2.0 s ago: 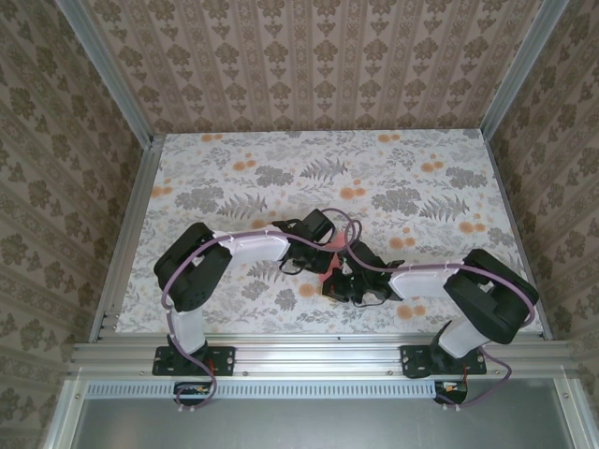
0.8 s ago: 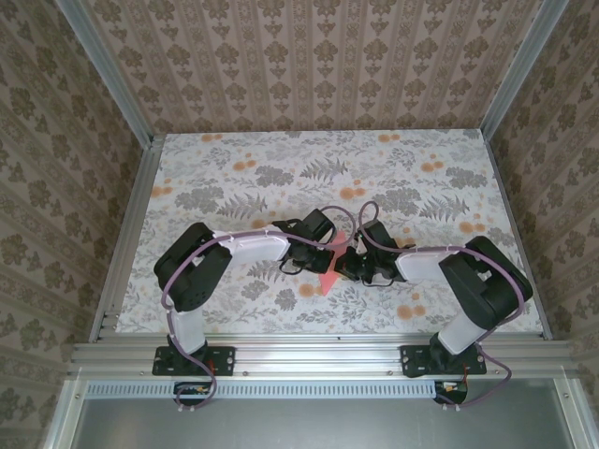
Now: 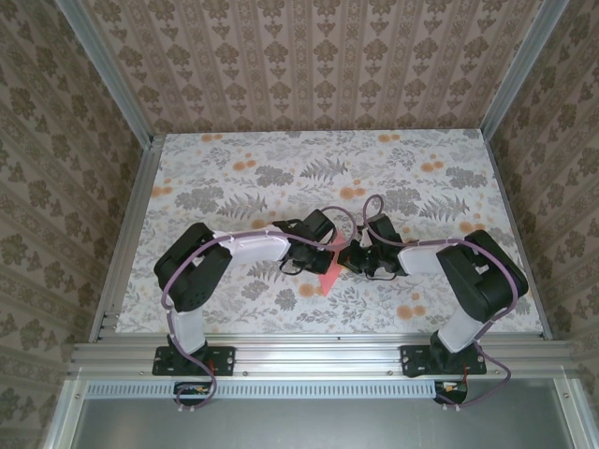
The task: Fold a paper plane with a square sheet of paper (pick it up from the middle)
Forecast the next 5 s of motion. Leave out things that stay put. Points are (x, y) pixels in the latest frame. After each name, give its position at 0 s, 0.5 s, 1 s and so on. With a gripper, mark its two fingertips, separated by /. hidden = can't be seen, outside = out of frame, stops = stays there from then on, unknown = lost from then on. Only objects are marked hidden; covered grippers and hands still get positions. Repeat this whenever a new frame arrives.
robot's left gripper: (323, 267)/(323, 267) (323, 268)/(323, 268) (323, 268)/(323, 268) (322, 267)/(323, 267) (324, 254)/(326, 255) (322, 266)/(322, 267) (319, 270)/(319, 270) (319, 272)/(319, 272) (319, 272)/(319, 272) (318, 269)/(320, 270) (321, 264)/(332, 269)
robot's right gripper: (337, 262)/(338, 263) (341, 255)/(342, 256) (344, 248)/(345, 249) (345, 250)/(346, 251) (349, 249)/(357, 252) (344, 257)/(352, 261) (341, 254)/(349, 259) (340, 253)/(348, 258) (338, 252)/(344, 256) (337, 255)/(339, 256) (348, 260)/(348, 260)

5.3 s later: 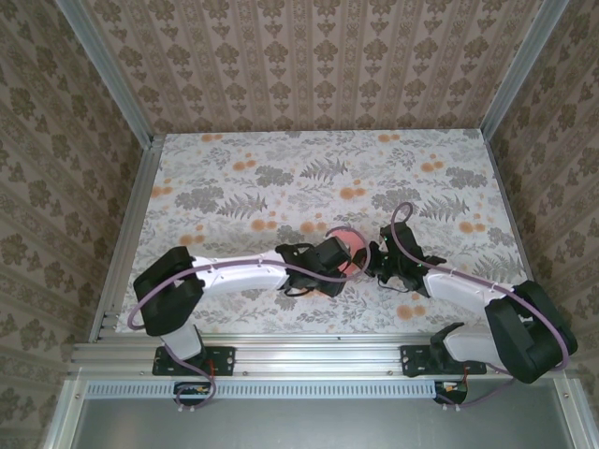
pink folded paper: (344, 255) (345, 256) (346, 257) (346, 258) (343, 258) (333, 255) (328, 255) (331, 255) stops
robot's left gripper: (326, 276)/(338, 282) (324, 278)/(335, 285) (325, 280)/(335, 285) (327, 282)/(332, 284) (328, 285)/(329, 285) (322, 282)/(322, 282) (322, 279)/(322, 279) (321, 279)/(321, 279) (319, 275)/(326, 278) (316, 275)/(321, 277) (318, 276)/(320, 277)
robot's right gripper: (352, 260)/(352, 260) (350, 265)/(350, 265) (349, 263)/(349, 263) (348, 262)/(349, 264) (348, 262)/(350, 264) (347, 259)/(353, 265) (340, 260)/(347, 265) (330, 252)/(337, 257) (334, 254)/(335, 255) stops

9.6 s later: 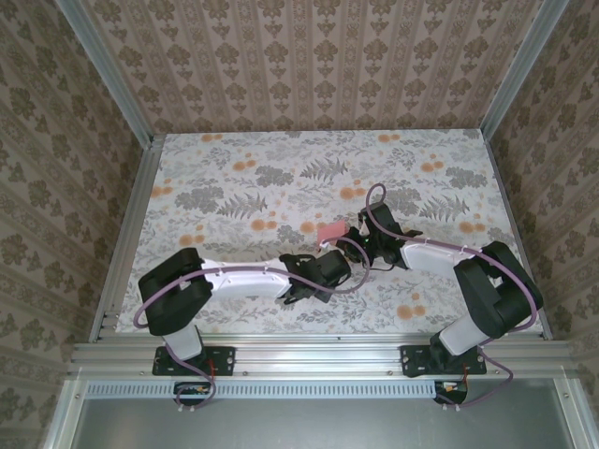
robot's left gripper: (321, 278)/(321, 278) (317, 277)/(318, 277) (318, 270)/(329, 275) (314, 262)/(317, 263) (320, 260)/(321, 261) (319, 264)/(319, 264) (316, 265)/(316, 265) (314, 265)/(318, 265) (321, 270)/(330, 274) (319, 265)/(329, 270) (317, 272)/(329, 279)
robot's right gripper: (334, 250)/(336, 251) (337, 248)/(342, 251) (332, 250)/(336, 253) (343, 247)/(351, 252) (342, 249)/(350, 254) (341, 250)/(349, 256) (338, 249)/(347, 255) (337, 251)/(341, 254) (338, 251)/(338, 251) stops

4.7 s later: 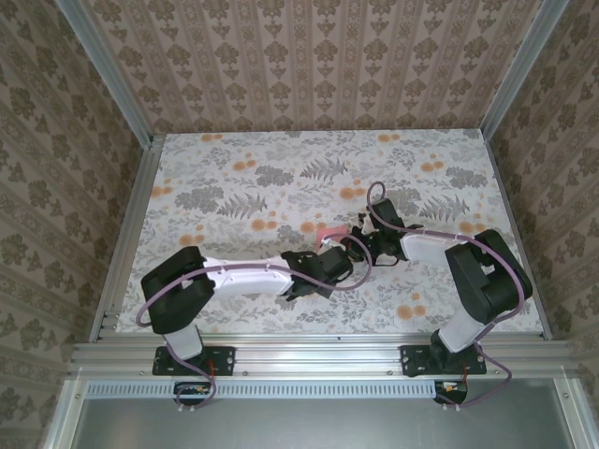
pink folded paper: (333, 253) (333, 251) (333, 250) (332, 250) (332, 250) (329, 249) (326, 247) stops
robot's left gripper: (316, 270)/(328, 276) (317, 272)/(327, 278) (318, 270)/(323, 273) (321, 271)/(321, 271) (319, 272)/(319, 272) (316, 270)/(316, 270) (315, 268)/(315, 268) (315, 264)/(315, 264) (314, 266)/(314, 266) (315, 264)/(321, 265) (313, 265)/(323, 269)

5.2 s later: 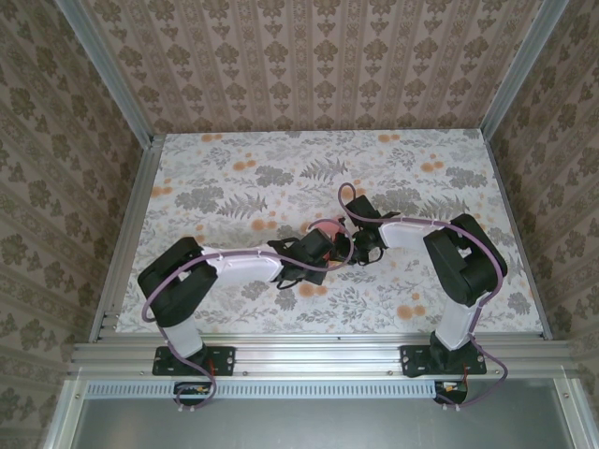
robot's right gripper: (331, 260)/(333, 260) (331, 260)/(333, 260) (331, 260)/(333, 260) (331, 260)/(333, 260) (330, 259)/(333, 260) (330, 259)/(333, 260) (327, 255)/(330, 256) (317, 245)/(317, 245) (323, 235)/(324, 236) (322, 241)/(322, 241) (316, 243)/(316, 244)

